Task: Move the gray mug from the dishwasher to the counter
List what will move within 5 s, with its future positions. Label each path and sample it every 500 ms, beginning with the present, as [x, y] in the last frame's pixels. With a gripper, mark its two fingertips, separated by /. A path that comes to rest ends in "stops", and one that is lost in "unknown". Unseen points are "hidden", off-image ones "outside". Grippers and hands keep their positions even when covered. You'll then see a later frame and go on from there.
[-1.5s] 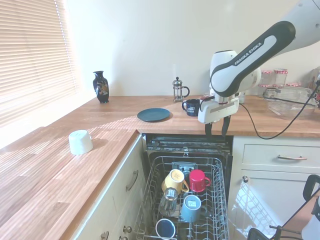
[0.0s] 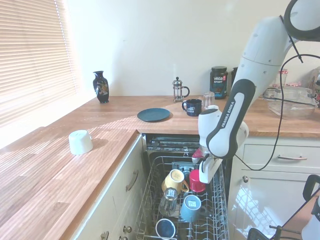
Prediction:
gray mug: [192, 209] [191, 209] [191, 209] [191, 209] [190, 209] [189, 208] [187, 204] [171, 175] [166, 132] [174, 114] [186, 117]
robot gripper: [210, 194]/[216, 184] [205, 205]/[210, 194] [200, 217]/[205, 204] [198, 221]/[202, 209] [197, 220]/[200, 210] [195, 219]/[197, 212] [193, 214]/[196, 209] [179, 184]/[182, 179] [173, 140]/[176, 137] [180, 123]/[183, 120] [191, 125]/[194, 121]

